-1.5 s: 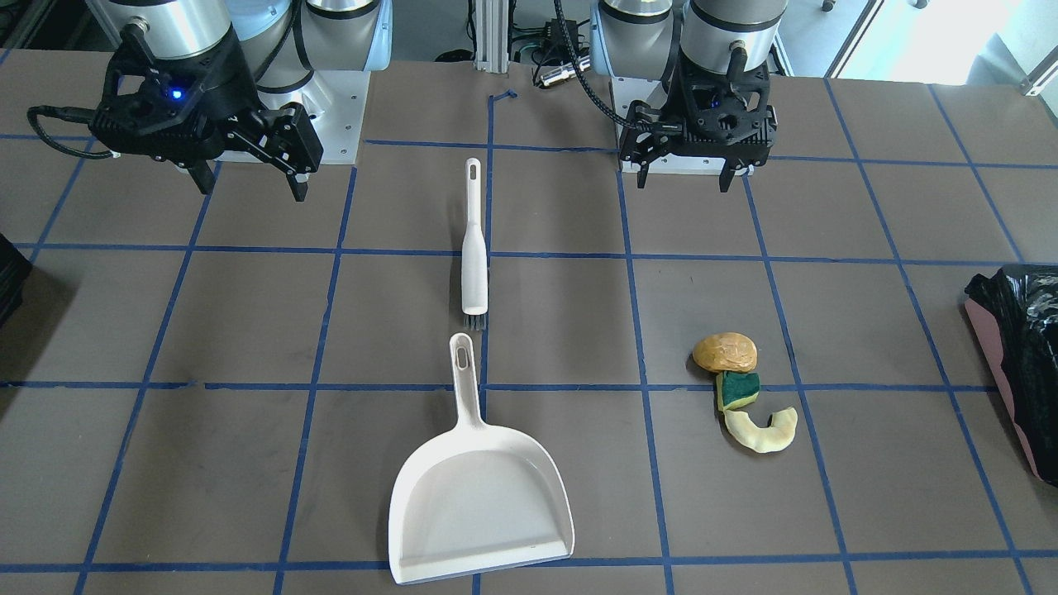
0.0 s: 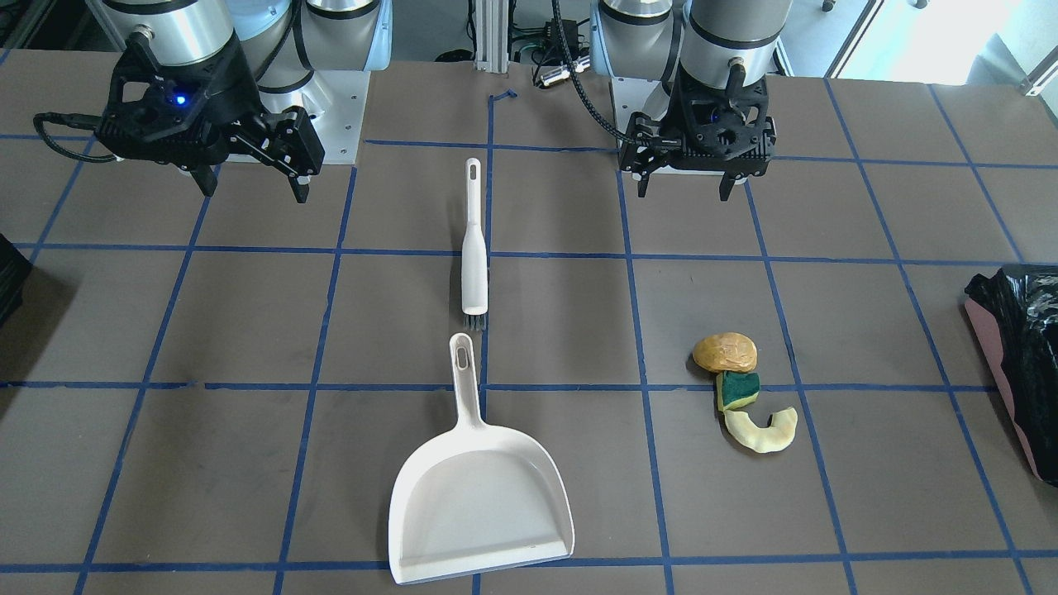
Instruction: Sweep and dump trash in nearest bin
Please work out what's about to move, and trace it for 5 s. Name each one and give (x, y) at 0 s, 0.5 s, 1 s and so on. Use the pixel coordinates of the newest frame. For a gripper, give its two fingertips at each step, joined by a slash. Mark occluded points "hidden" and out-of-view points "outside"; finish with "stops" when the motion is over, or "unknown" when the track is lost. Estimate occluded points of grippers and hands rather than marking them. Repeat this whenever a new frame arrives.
robot's left gripper: (717, 197)/(643, 194) (715, 198)/(642, 195) (709, 212)/(636, 209) (697, 250)/(623, 246) (684, 315)/(609, 314) (612, 381)/(538, 382) (540, 412)/(469, 417) (506, 394)/(445, 399) (497, 375)/(443, 378) (485, 376)/(442, 378) (472, 377)/(449, 377)
robot's right gripper: (301, 199)/(216, 192) (301, 199)/(216, 192) (308, 194)/(225, 187) (360, 157)/(291, 155) (437, 165)/(377, 164) (486, 181)/(431, 180) (495, 187)/(445, 187) (492, 190)/(447, 190) (493, 191)/(456, 191) (489, 191)/(459, 191) (481, 192)/(466, 191)

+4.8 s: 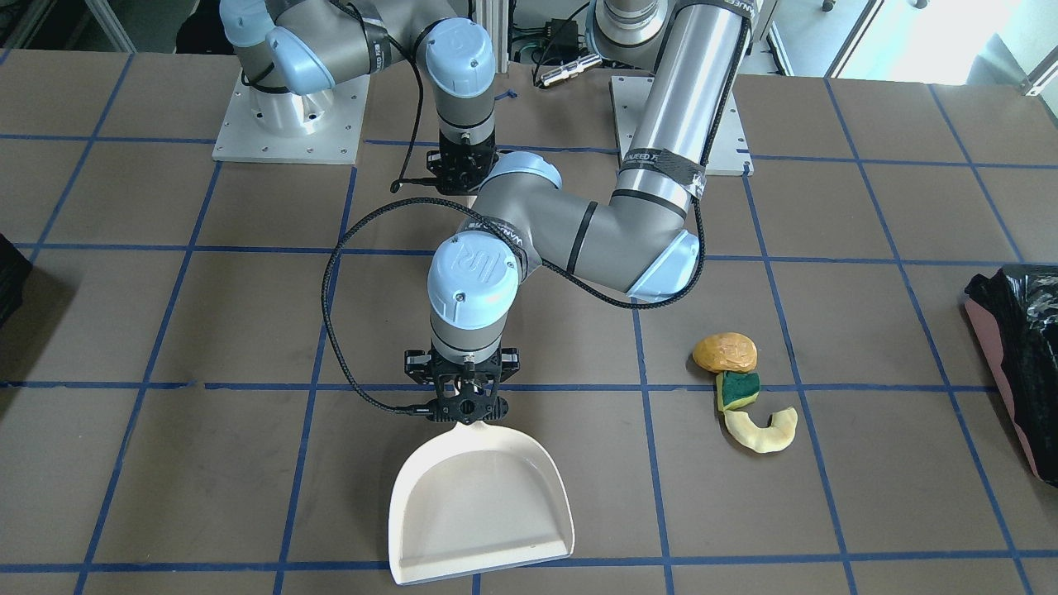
white hand brush: (474, 253) (461, 247) (448, 241) (435, 235) (452, 234) (470, 233) (487, 231) (518, 238) (549, 245) (578, 251) (616, 265)
white dustpan: (479, 493) (508, 488) (537, 484) (565, 479) (636, 454) (708, 429) (779, 404) (830, 387) (876, 372) (876, 374) (872, 387)
robot's left gripper: (476, 380)/(442, 381) (474, 372)/(451, 372) (508, 376)/(484, 374) (604, 366)/(580, 358) (686, 358)/(662, 346) (774, 351)/(753, 334) (869, 339)/(851, 319) (943, 337)/(928, 316) (986, 345)/(974, 324) (991, 366)/(983, 345) (983, 384)/(977, 363)
robot's right gripper: (485, 191)/(462, 191) (480, 191)/(465, 191) (480, 184)/(465, 183) (476, 180)/(463, 175) (482, 181)/(470, 173) (503, 186)/(492, 176) (555, 192)/(544, 182) (594, 203)/(583, 192) (616, 206)/(605, 195) (648, 207)/(637, 196) (694, 222)/(683, 211)

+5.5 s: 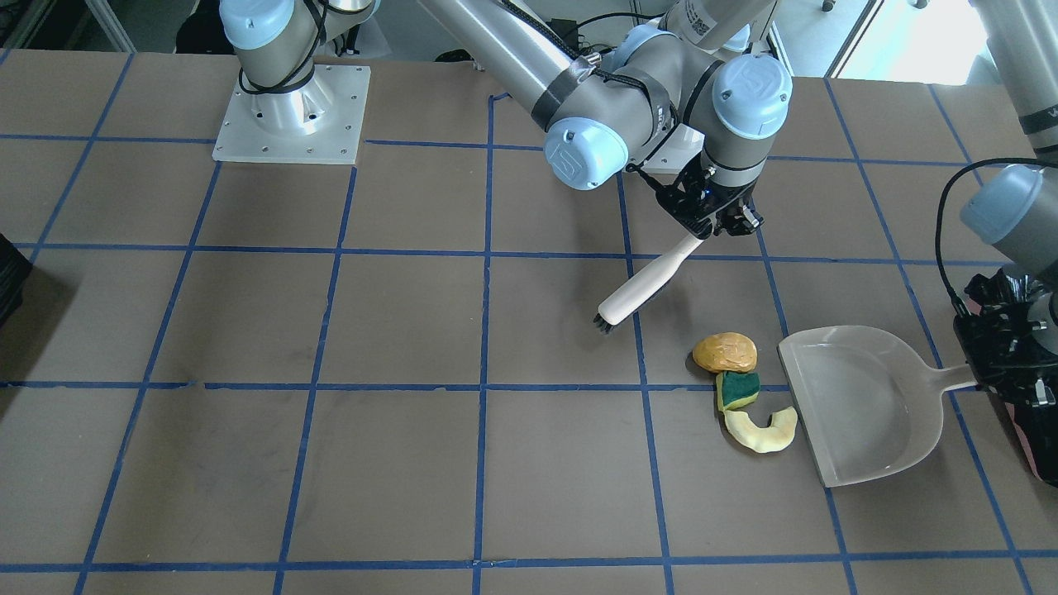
white hand brush: (651, 278) (677, 294) (695, 303) (723, 321) (754, 342) (779, 361) (744, 348) (731, 352) (746, 380) (762, 408) (750, 397)
white dustpan: (868, 400) (848, 395) stops
brown bread roll: (724, 352) (724, 352) (724, 352) (755, 361) (793, 373) (828, 383) (827, 383) (828, 383) (832, 382) (836, 380) (842, 375)
green and yellow sponge piece: (737, 390) (737, 390) (737, 390) (762, 403) (792, 419) (818, 432) (797, 417) (789, 408) (798, 407) (807, 407) (816, 403)
pale yellow curved peel: (760, 433) (757, 432) (756, 431) (764, 434) (775, 438) (784, 441) (774, 439) (775, 440) (789, 444) (803, 448) (815, 444)
robot's left gripper: (977, 384)/(968, 363) (956, 381)/(948, 360) stops
robot's right gripper: (717, 232)/(706, 222) (739, 245)/(726, 235) (742, 244)/(728, 237) (768, 255)/(752, 252) (782, 284)/(765, 285) (757, 274)/(741, 278) (768, 259)/(751, 255) (766, 284)/(751, 275) (765, 318)/(749, 312) (761, 315)/(744, 315) (750, 310)/(735, 316)

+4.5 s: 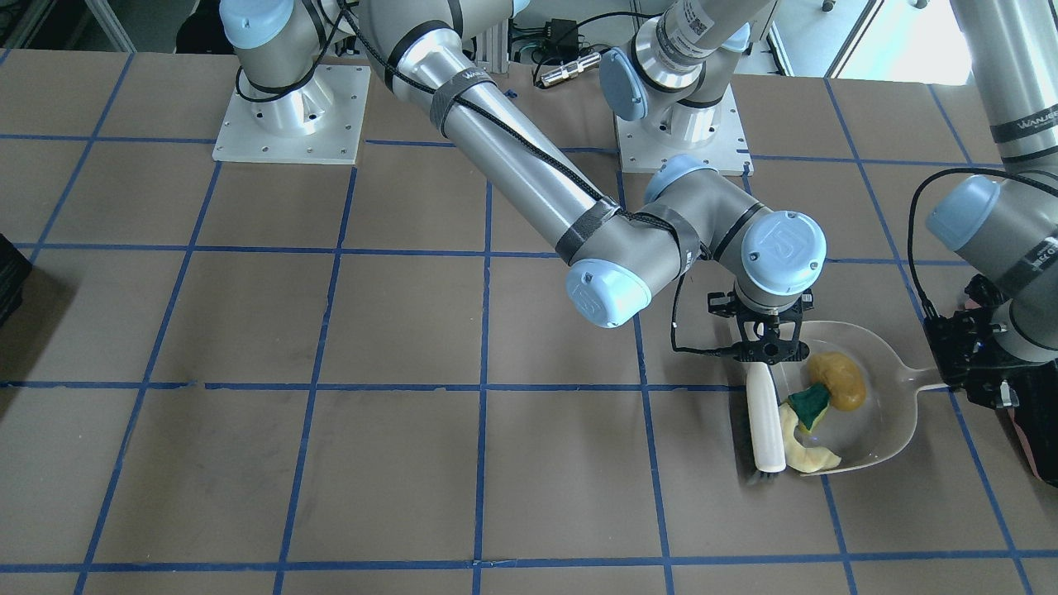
white hand brush: (762, 408) (750, 397) (738, 385) (726, 374) (637, 354) (551, 334) (515, 317) (484, 302) stops
white dustpan: (845, 393) (846, 394) (847, 394) (848, 395) (888, 386) (930, 377) (978, 358) (1018, 342) hidden hidden hidden
brown bread roll: (836, 380) (843, 375) (849, 369) (855, 364) (891, 353) (928, 342) (981, 323) (1025, 307) hidden hidden hidden
green and yellow sponge piece: (807, 407) (816, 403) (825, 400) (835, 397) (874, 387) (915, 377) (974, 359) (1023, 344) hidden hidden hidden
pale yellow curved peel: (803, 448) (815, 444) (827, 440) (838, 436) (883, 429) (928, 421) (982, 401) (1027, 383) hidden hidden hidden
robot's left gripper: (950, 386)/(943, 366) (951, 386)/(943, 366) (950, 386)/(942, 366) (953, 387)/(945, 366) (989, 371)/(978, 351) (1037, 356)/(1023, 336) outside outside outside outside outside
robot's right gripper: (760, 315)/(743, 315) (750, 309)/(735, 316) (739, 301)/(723, 306) (728, 283)/(711, 282) (663, 265)/(646, 262) (561, 252)/(545, 250) (496, 234)/(480, 234) (488, 223)/(473, 223) (491, 217)/(475, 217) (501, 218)/(486, 216) (502, 220)/(487, 219)

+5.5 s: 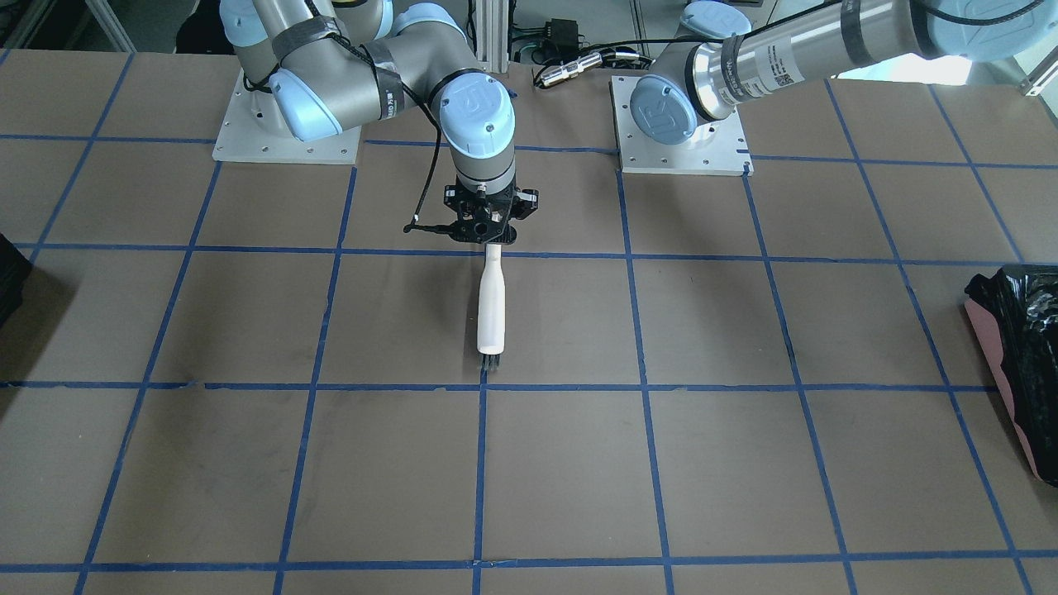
white dustpan: hidden hidden hidden hidden hidden hidden (1038, 459) (963, 471) (886, 482) (805, 491) (710, 493)
robot's left gripper: outside outside outside outside outside outside outside (1056, 394)/(1023, 378) (935, 370)/(904, 359) (819, 369)/(790, 363) (725, 377)/(699, 370)
robot's right gripper: (504, 223)/(486, 221) (508, 224)/(484, 223) (515, 229)/(485, 227) (506, 199)/(465, 198) (420, 174)/(375, 174) (329, 168)/(287, 167) (319, 187)/(253, 186) (323, 185)/(233, 183) stops

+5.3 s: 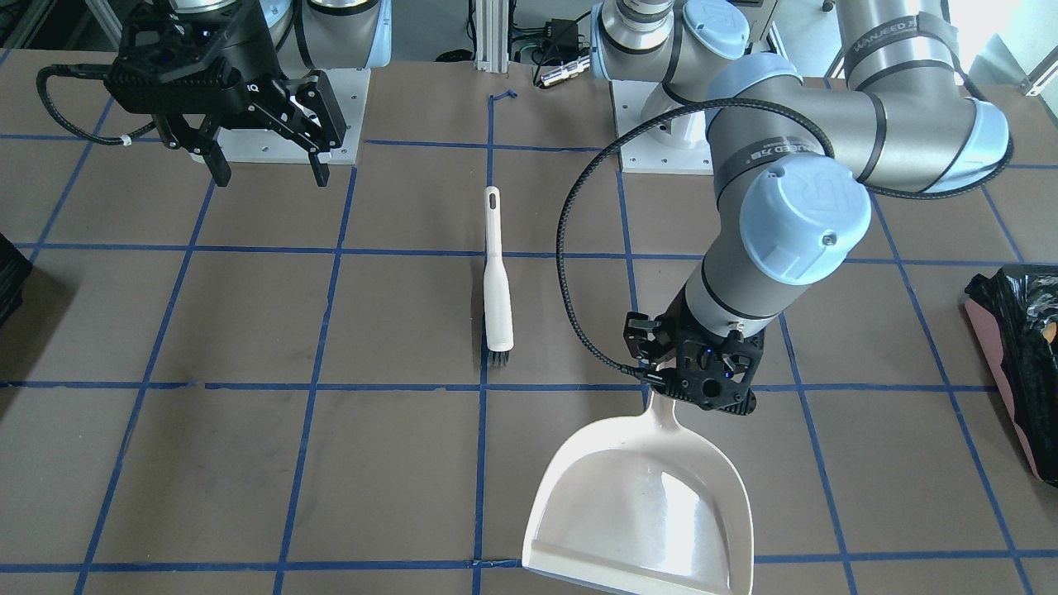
white dustpan: (646, 494) (580, 511) (517, 525) (497, 512) (479, 502) stops
robot's left gripper: (674, 374)/(648, 367) (610, 388)/(585, 385) (542, 400)/(518, 397) (506, 391)/(483, 388) (500, 389)/(478, 386) (502, 390)/(478, 388) (519, 389)/(461, 384) (535, 375)/(467, 369) (605, 360)/(535, 360) (675, 325)/(602, 331) (755, 256)/(678, 266)

